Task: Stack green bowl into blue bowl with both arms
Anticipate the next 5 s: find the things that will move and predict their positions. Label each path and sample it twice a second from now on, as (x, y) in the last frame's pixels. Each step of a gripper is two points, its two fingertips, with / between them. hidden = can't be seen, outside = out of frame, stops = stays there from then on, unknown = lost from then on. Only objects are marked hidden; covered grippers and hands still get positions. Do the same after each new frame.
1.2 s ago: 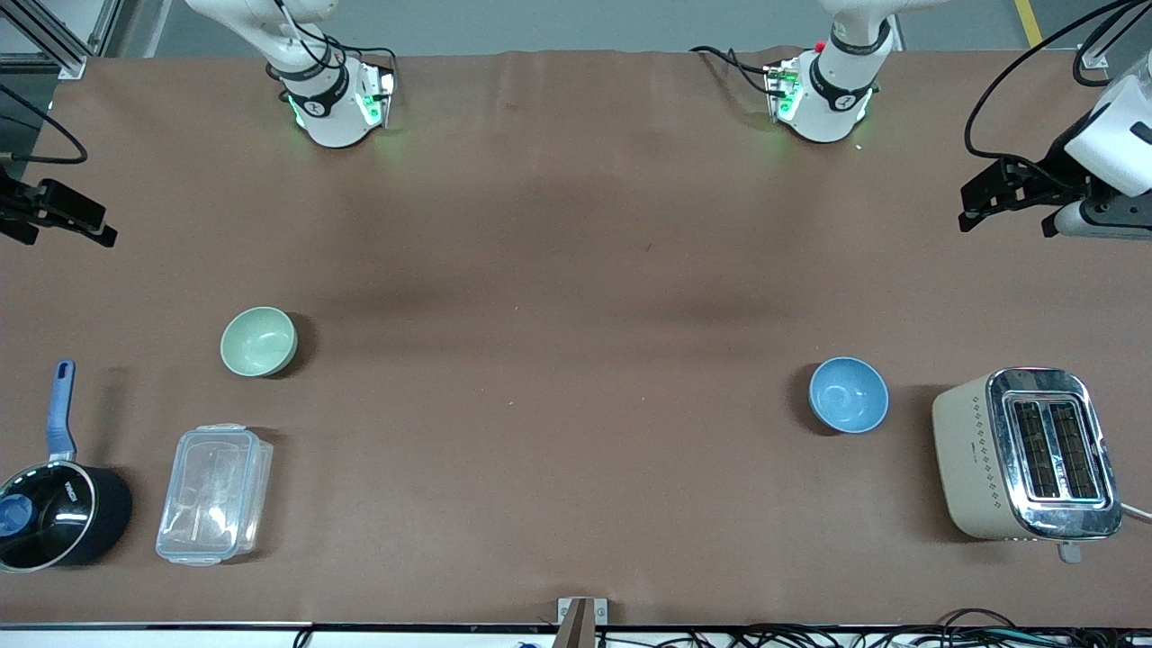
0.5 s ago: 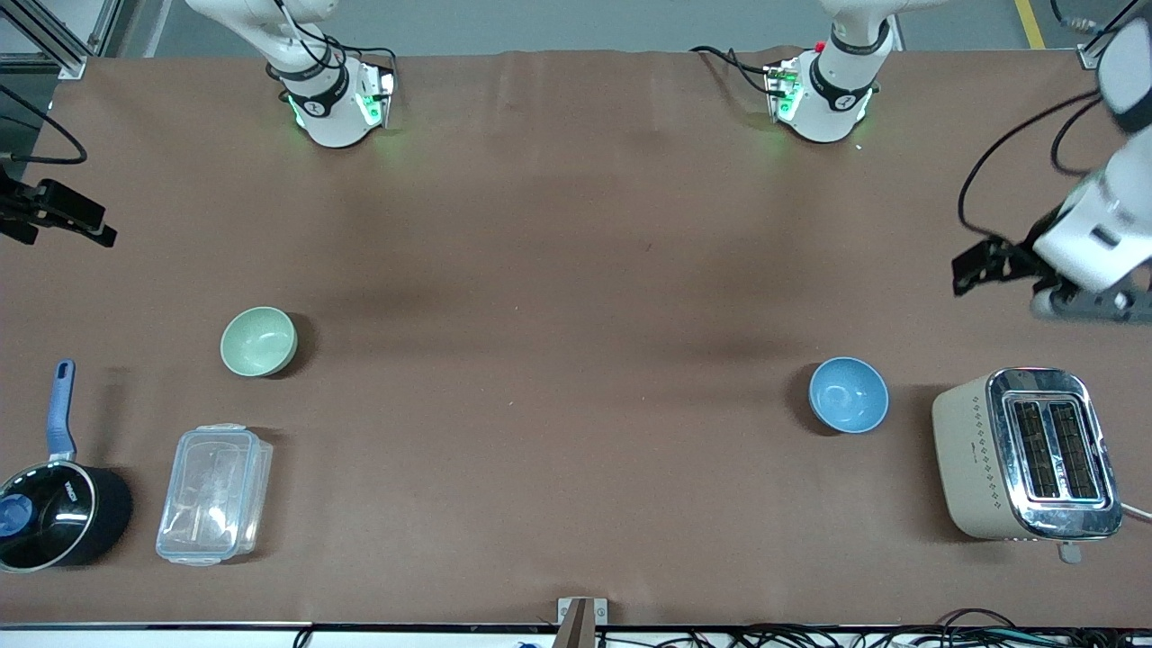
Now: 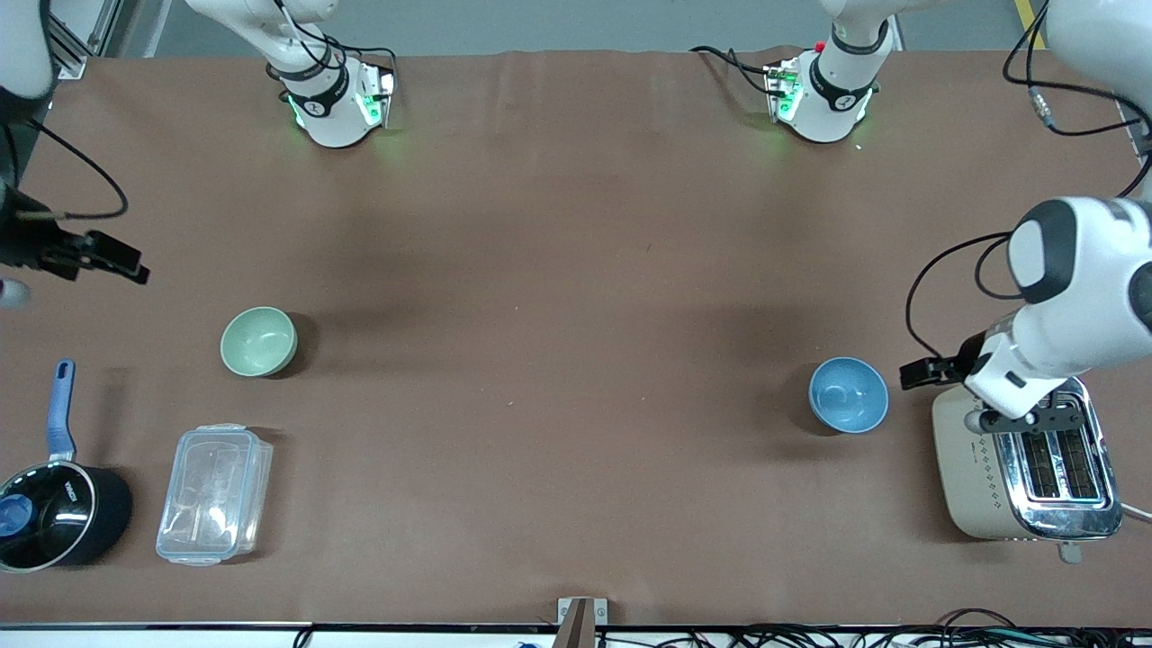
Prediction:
green bowl: (259, 342) (259, 342) (259, 342) (259, 342) (259, 342) (262, 342) (276, 343) (290, 343) (336, 344) (422, 341) (478, 336)
blue bowl: (848, 394) (848, 394) (848, 394) (846, 394) (836, 398) (806, 396) (715, 374) (625, 352) (562, 340) stops
robot's left gripper: (906, 384)/(963, 381) (891, 401)/(942, 398) (874, 396)/(912, 394) (873, 395)/(890, 394) (879, 395)/(881, 395) (851, 404)/(853, 404) (754, 379)/(756, 379) (632, 336)/(634, 336) (592, 335)/(594, 335) (583, 347)/(598, 346) (687, 395)/(745, 384)
robot's right gripper: (77, 272)/(142, 276) (141, 317)/(196, 320) (162, 330)/(211, 334) (184, 341)/(231, 344) (212, 342)/(253, 345) (230, 345)/(249, 346) (230, 342)/(234, 342) (214, 340)/(217, 340) (305, 340)/(307, 340) (390, 334)/(392, 335) (457, 330)/(460, 330)

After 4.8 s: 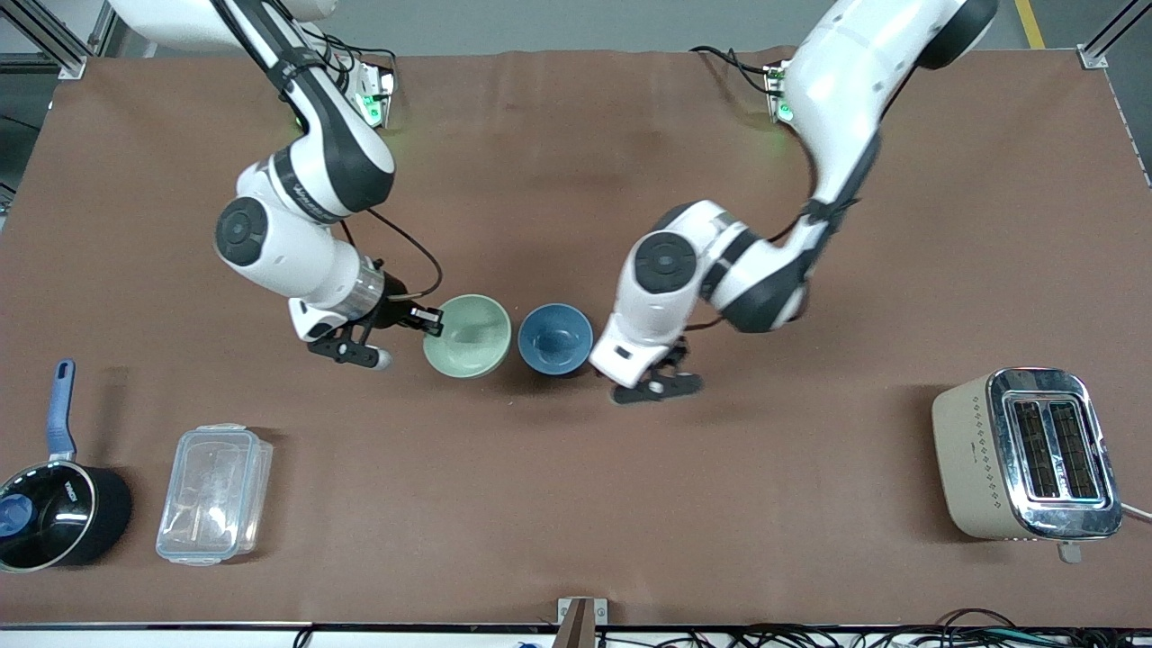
green bowl: (466, 337) (494, 335) (521, 334) (544, 333) (550, 338) stops
robot's left gripper: (612, 375)/(649, 369) (811, 403)/(879, 393) (943, 328)/(1020, 328) (996, 256)/(1076, 255) (992, 226)/(1071, 225) stops
robot's right gripper: (434, 330)/(436, 330) (480, 333)/(482, 334) (512, 327)/(515, 327) (515, 327)/(517, 327) (516, 328)/(521, 329) (507, 323)/(539, 331) (429, 315)/(475, 326) (229, 321)/(288, 339) (67, 272)/(139, 280) (1, 229)/(79, 238) unknown

